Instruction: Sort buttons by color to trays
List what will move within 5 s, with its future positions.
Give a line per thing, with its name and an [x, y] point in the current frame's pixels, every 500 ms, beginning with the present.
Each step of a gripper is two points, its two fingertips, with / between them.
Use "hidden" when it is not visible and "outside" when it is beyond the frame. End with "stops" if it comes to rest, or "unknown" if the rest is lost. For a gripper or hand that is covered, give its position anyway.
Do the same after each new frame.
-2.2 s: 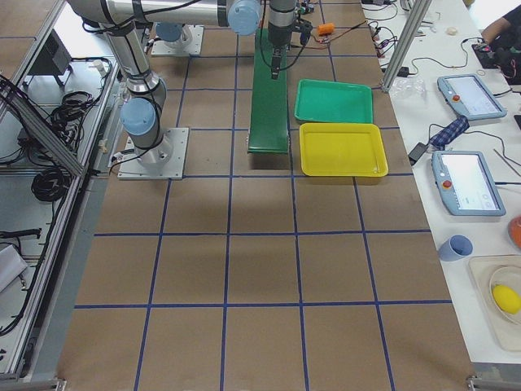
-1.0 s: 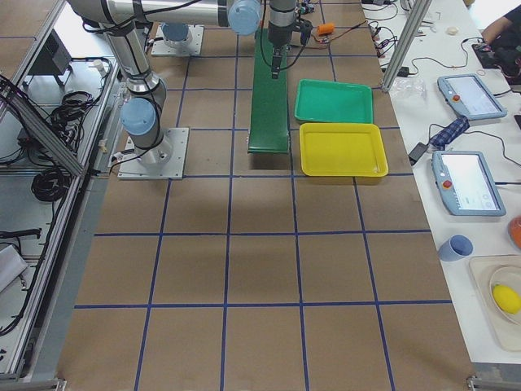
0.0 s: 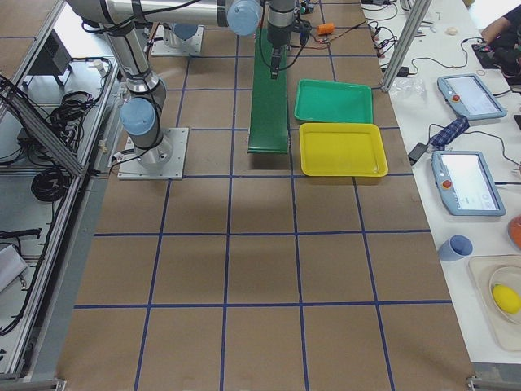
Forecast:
robot's left gripper: [268, 3]/[261, 6] [264, 11]/[254, 13] [261, 18]/[251, 20] [262, 19]/[256, 21] [272, 13]/[265, 16] [275, 27]/[266, 28] [275, 27]/[262, 30] [277, 11]/[269, 16] [303, 2]/[307, 7] [318, 12]/[324, 17] [323, 21]/[328, 27]

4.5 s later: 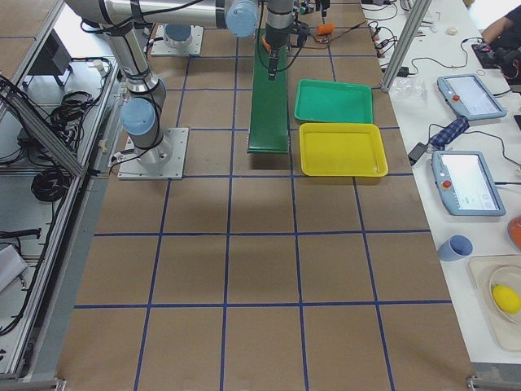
orange cylinder with white print: [269, 43] [269, 45] [269, 47] [269, 49] [269, 51] [269, 54] [269, 56] [269, 58] [269, 61] [269, 63] [269, 65]
plain orange cylinder: [325, 29] [325, 29] [322, 26] [314, 17] [310, 11] hidden hidden hidden hidden hidden hidden
robot's left gripper: [319, 12]/[325, 17] [323, 21]/[328, 27] [324, 26]/[327, 32] [322, 22]/[325, 26] [300, 10]/[298, 12] [278, 10]/[272, 10] [275, 19]/[267, 19] [271, 29]/[262, 28] [273, 32]/[263, 32] [282, 9]/[269, 13] outside

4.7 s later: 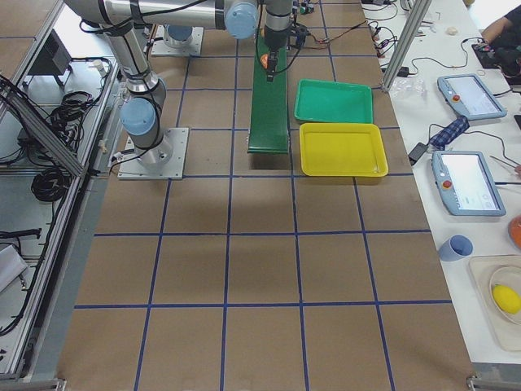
orange cylinder with white print: [269, 64] [269, 66] [269, 68] [269, 71] [269, 74] [269, 76] [269, 79] [269, 81] [269, 84] [269, 86] [269, 89]
plain orange cylinder: hidden hidden hidden [269, 44] [269, 46] [269, 48] [269, 50] [269, 52] [269, 54] [269, 57] [269, 59]
robot's left gripper: [282, 1]/[273, 5] outside outside/[300, 3] [293, 3]/[298, 10] [292, 8]/[297, 14] [290, 9]/[293, 12] [287, 3]/[290, 6] [282, 13]/[282, 17] [277, 28]/[275, 32] [280, 25]/[276, 31] outside/[299, 6]

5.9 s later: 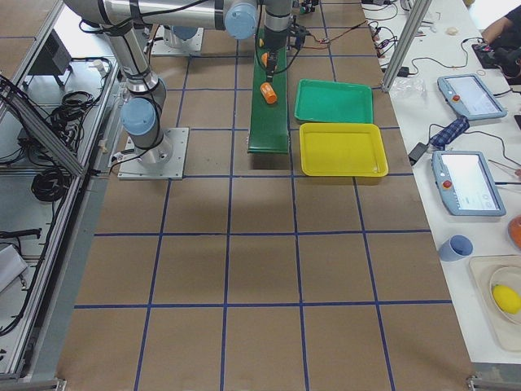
orange cylinder with white print: [269, 93] [268, 96] [268, 99] [268, 102] [268, 104] [268, 107] [268, 110] [268, 113] [268, 117] [268, 120] [268, 123]
plain orange cylinder: [269, 62] [269, 65] [269, 67] [269, 70] [269, 73] [269, 75] [269, 78] [269, 81] [269, 83] [269, 86] [269, 89]
yellow push button: [268, 42] [268, 45] [267, 47] [267, 49] [267, 52] [267, 54] [267, 56] [267, 59] [267, 61] [267, 64] [266, 67]
robot's left gripper: [307, 4]/[312, 11] [304, 6]/[309, 13] [303, 7]/[308, 14] [301, 7]/[307, 13] [301, 7]/[307, 13] [302, 9]/[305, 12] [294, 6]/[295, 9] [275, 17]/[275, 19] [265, 31]/[265, 34] [270, 30]/[270, 35] [282, 1]/[284, 8]

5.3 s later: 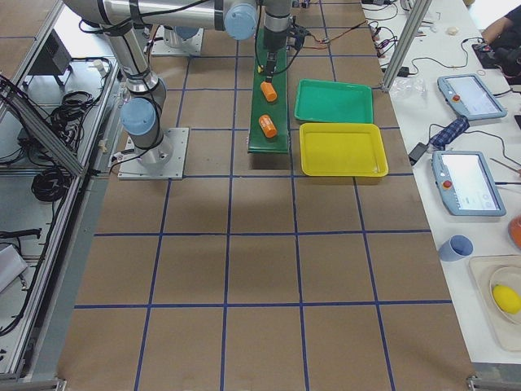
orange cylinder with white print: [268, 125] [267, 129] [267, 132] [267, 136] [267, 139] [267, 142] [267, 155] [270, 187] [274, 187] [279, 188] [280, 188]
plain orange cylinder: [269, 91] [269, 93] [269, 96] [269, 99] [269, 102] [269, 105] [269, 108] [269, 111] [269, 114] [270, 117] [270, 120]
yellow push button: [266, 69] [266, 71] [266, 74] [266, 77] [266, 79] [266, 82] [266, 84] [266, 87] [266, 90] [265, 93] [265, 96]
robot's left gripper: outside outside [294, 1]/[292, 7] [291, 2]/[290, 4] outside [278, 11]/[277, 13] [270, 31]/[270, 34] [270, 33]/[270, 39] [285, 3]/[286, 11] outside outside
robot's right gripper: [271, 66]/[269, 82] [271, 66]/[269, 82] [271, 66]/[269, 82] [271, 66]/[269, 82] [271, 66]/[269, 81] [272, 66]/[269, 81] [271, 66]/[269, 82] [273, 70]/[271, 86] [281, 72]/[281, 86] [280, 81]/[279, 95] [274, 89]/[274, 103]

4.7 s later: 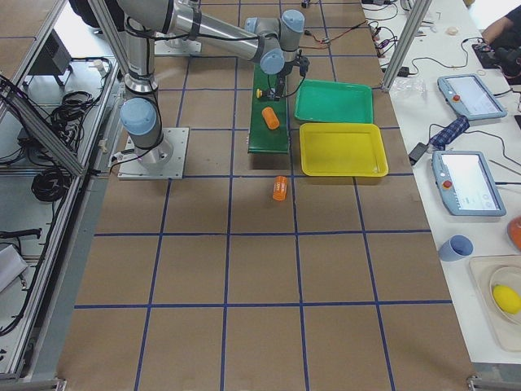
orange cylinder with white print: [280, 188] [280, 188] [280, 188] [280, 188] [280, 188] [280, 188] [280, 188] [280, 188] [284, 190] [290, 192] [296, 194]
plain orange cylinder: [270, 118] [270, 121] [270, 124] [270, 127] [270, 130] [270, 133] [270, 137] [270, 140] [268, 150] [266, 165] [264, 179]
yellow push button: [265, 95] [265, 97] [266, 99] [277, 100] [288, 100] [300, 102] [320, 131] [322, 145] [323, 152] [323, 155] [323, 158]
green push button: hidden hidden hidden hidden hidden [270, 78] hidden hidden hidden hidden [270, 93]
dark push button: hidden hidden hidden hidden hidden hidden hidden [273, 17] [272, 22] [271, 30] [270, 39]
robot's left gripper: outside outside outside outside/[313, 3] [300, 4]/[305, 6] outside [284, 2]/[284, 4] [274, 13]/[274, 15] [268, 27]/[269, 30] [268, 38]/[268, 41] [276, 22]/[278, 31]
robot's right gripper: [277, 86]/[276, 100] [274, 89]/[273, 103] [270, 91]/[269, 104] [267, 97]/[267, 104] [276, 97]/[276, 103] [307, 99]/[306, 106] [324, 127]/[323, 134] [327, 142]/[326, 150] [327, 149]/[325, 157] [325, 144]/[322, 160] [319, 116]/[317, 132]

